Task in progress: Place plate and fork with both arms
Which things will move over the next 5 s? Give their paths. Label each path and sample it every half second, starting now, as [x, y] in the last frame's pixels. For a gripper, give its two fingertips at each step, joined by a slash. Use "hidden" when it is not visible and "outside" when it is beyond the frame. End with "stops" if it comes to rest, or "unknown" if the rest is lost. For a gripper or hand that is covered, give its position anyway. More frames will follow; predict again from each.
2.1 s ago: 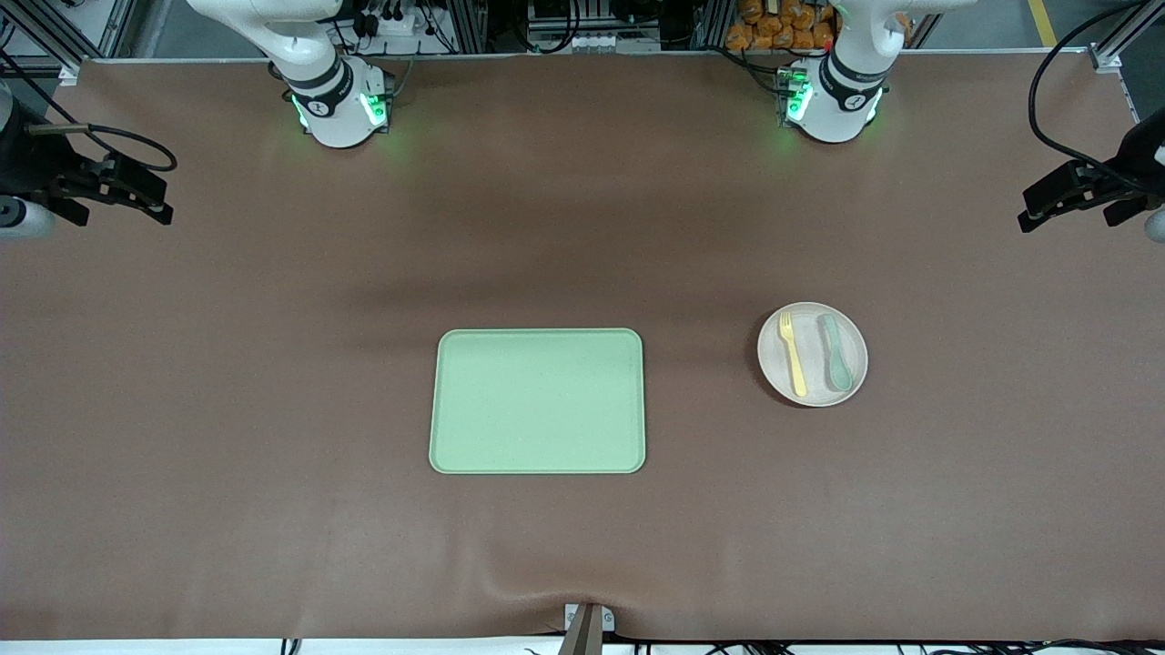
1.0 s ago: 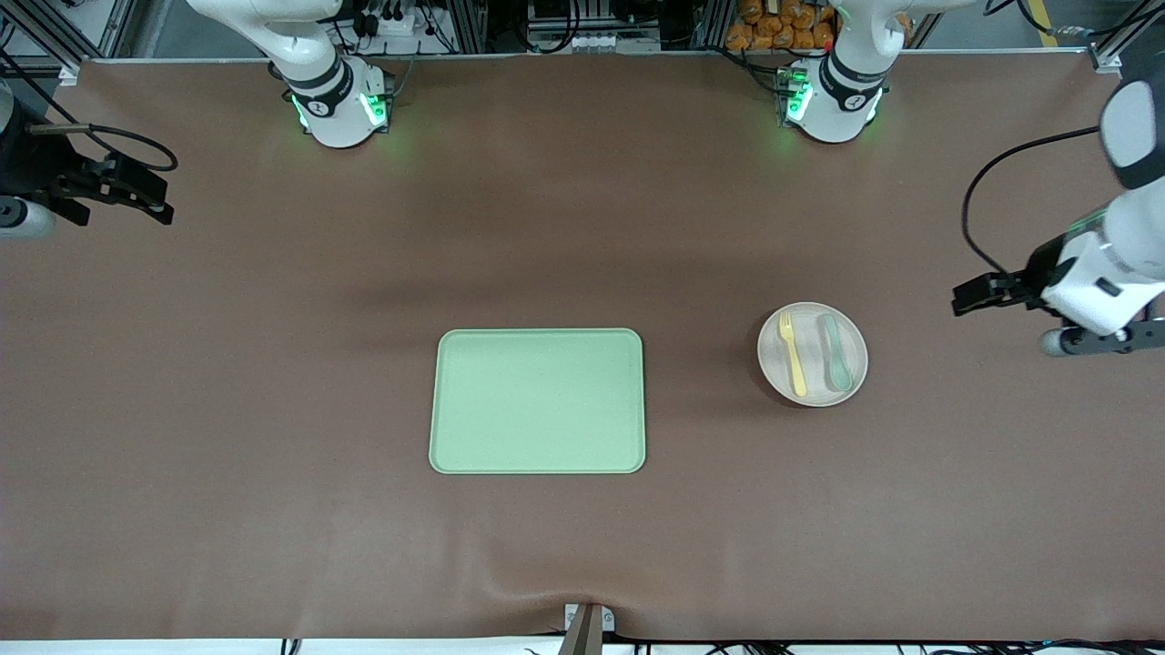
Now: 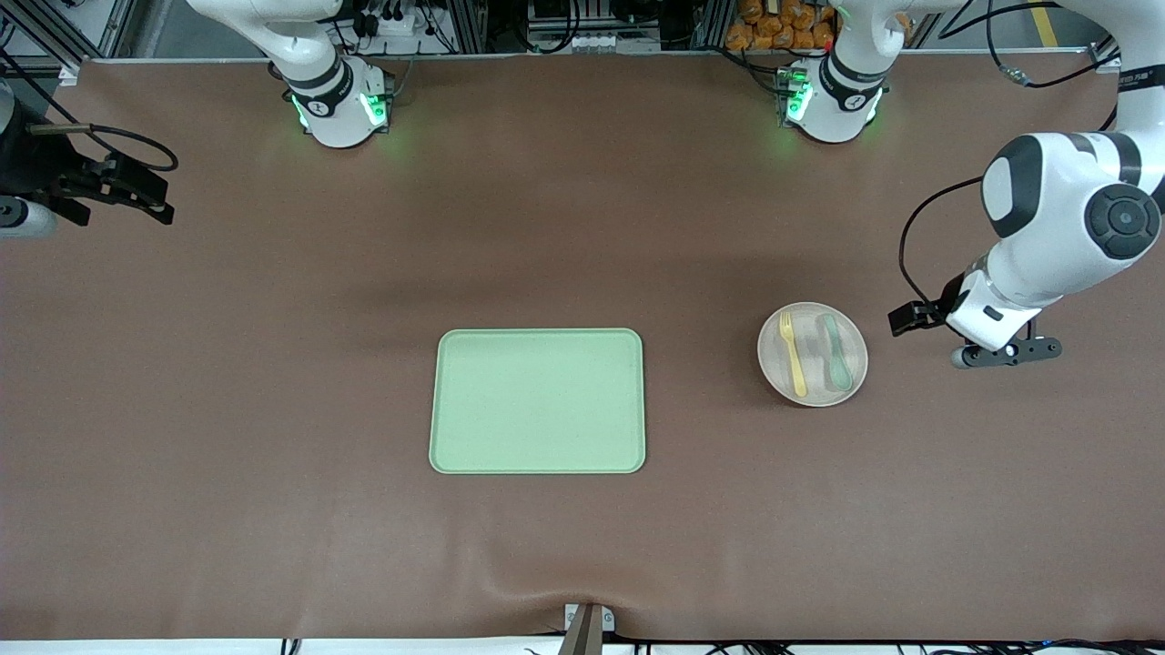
round beige plate: [812, 355] [812, 355] [812, 355] [812, 355] [812, 355] [812, 355] [812, 355] [812, 355] [813, 357] [805, 360] [774, 374]
yellow fork: [792, 353] [792, 353] [792, 353] [792, 353] [792, 353] [792, 353] [792, 353] [792, 353] [797, 353] [791, 360] [759, 374]
pale green spoon: [836, 353] [836, 353] [836, 353] [836, 353] [836, 353] [836, 353] [836, 353] [836, 353] [839, 357] [831, 362] [801, 370]
robot's left gripper: [894, 332]/[949, 326] [879, 335]/[931, 329] [865, 336]/[913, 330] [855, 338]/[901, 331] [859, 341]/[905, 334] [855, 345]/[896, 338] [852, 347]/[884, 341] [852, 347]/[874, 344] [857, 350]/[860, 349] [850, 353]/[852, 352] [820, 360]/[822, 360]

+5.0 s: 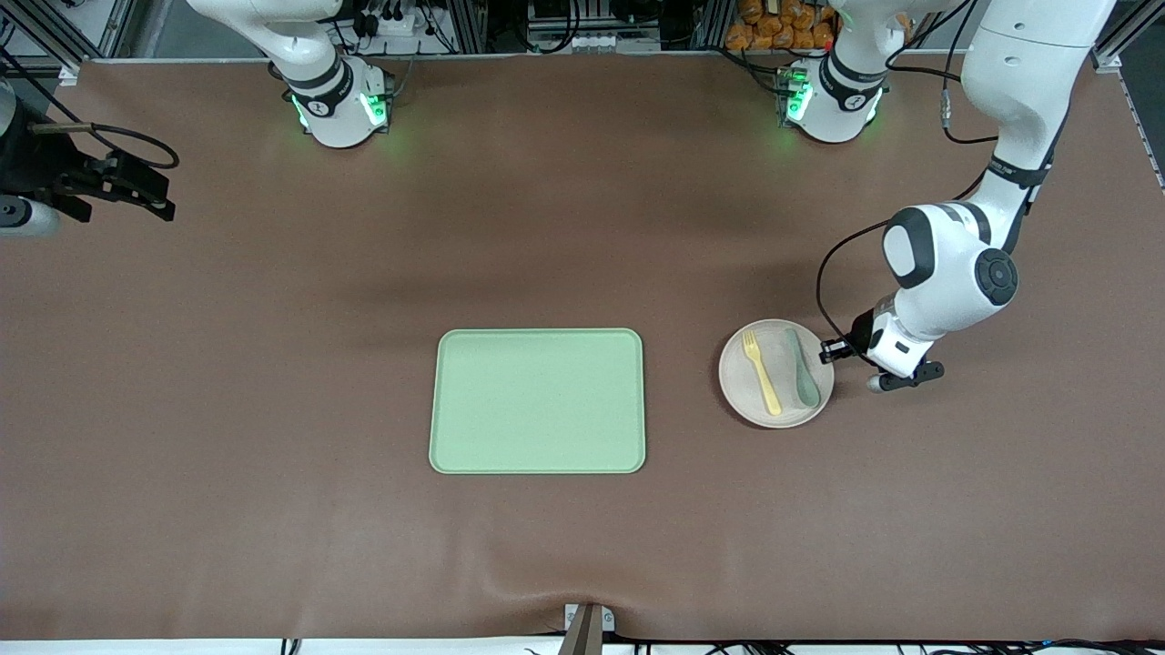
round beige plate: [775, 373] [751, 382] [702, 386] [634, 388] [594, 411] [570, 410] [563, 404] [558, 403] stops
yellow fork: [761, 373] [737, 382] [685, 384] [620, 384] [584, 406] [561, 406] [554, 401] [549, 399] stops
pale green spoon: [803, 369] [779, 378] [731, 382] [663, 388] [625, 412] [598, 412] [590, 406] [585, 405] stops
robot's left gripper: [823, 360]/[825, 359] [797, 368]/[799, 367] [751, 372]/[753, 371] [685, 380]/[688, 380] [648, 407]/[650, 406] [619, 406]/[621, 406] [611, 400]/[614, 400] [608, 402]/[610, 402] [602, 404]/[605, 404] [589, 413]/[620, 416] [656, 406]/[711, 410]
robot's right gripper: [92, 214]/[169, 213] [92, 214]/[169, 212] [92, 214]/[169, 212] [92, 214]/[169, 212] [92, 214]/[169, 212] [92, 214]/[169, 212] [92, 213]/[169, 212] [91, 214]/[169, 212] [92, 214]/[169, 212] [101, 219]/[177, 216] [164, 249]/[237, 240]

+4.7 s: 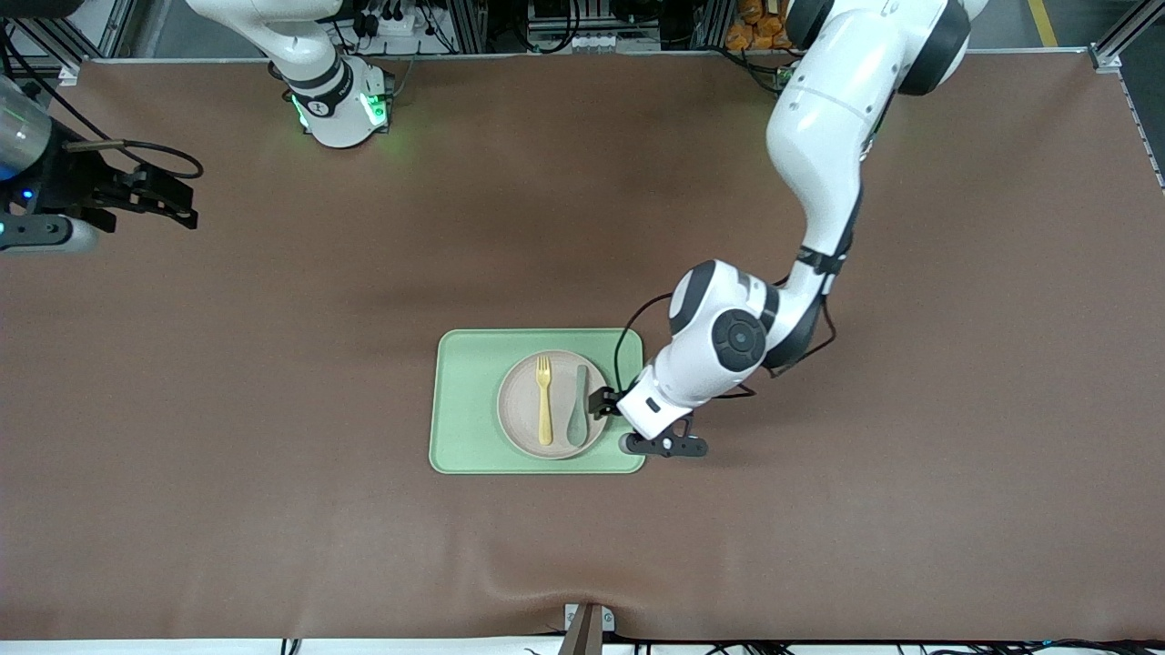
robot's left gripper: [594, 415]/[637, 419] [716, 396]/[775, 396] [823, 350]/[891, 347] [914, 343]/[983, 339] [925, 332]/[993, 327] [935, 330]/[1002, 324] [974, 311]/[1047, 302] [981, 293]/[1055, 284] [976, 280]/[1049, 272] [971, 273]/[1044, 266] [973, 270]/[1046, 262]
robot's right gripper: [116, 224]/[191, 220] [191, 273]/[263, 262] [243, 336]/[312, 323] [371, 393]/[431, 381] [459, 420]/[512, 410] [513, 410]/[555, 402] [517, 409]/[551, 402] [524, 405]/[552, 399] [530, 402]/[557, 396] [533, 403]/[553, 399] [534, 406]/[542, 404]

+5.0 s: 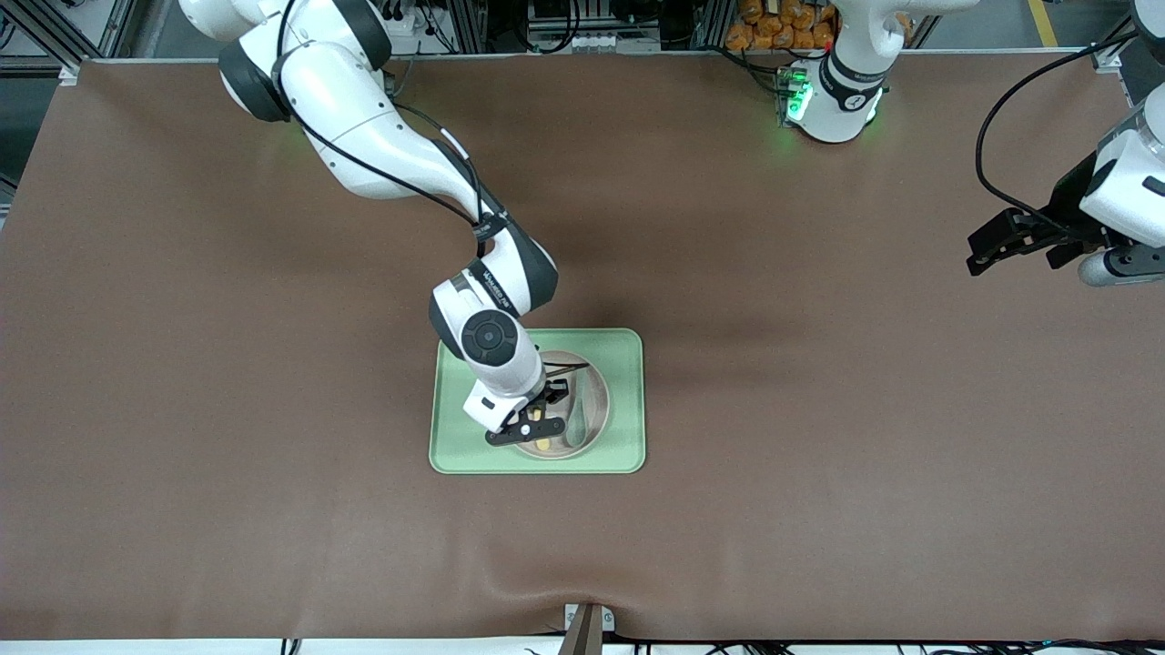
yellow fork: [542, 404] [510, 405] [485, 408] [468, 409] stops
robot's left gripper: [973, 270]/[1046, 263] [975, 268]/[1048, 261] [974, 268]/[1047, 261] [972, 268]/[1045, 261] [971, 269]/[1043, 261] [970, 269]/[1042, 261] [964, 269]/[1035, 262] [962, 272]/[1034, 265] [955, 273]/[1027, 268] [940, 273]/[1013, 270] [934, 275]/[1006, 272]
robot's right gripper: [535, 406]/[543, 404] [511, 409]/[520, 408] [463, 416]/[471, 415] [465, 410]/[473, 409] [452, 411]/[483, 409] [410, 414]/[462, 413] [351, 401]/[407, 408] [290, 368]/[351, 373] [189, 298]/[262, 302] [132, 226]/[204, 232] [144, 224]/[216, 226]

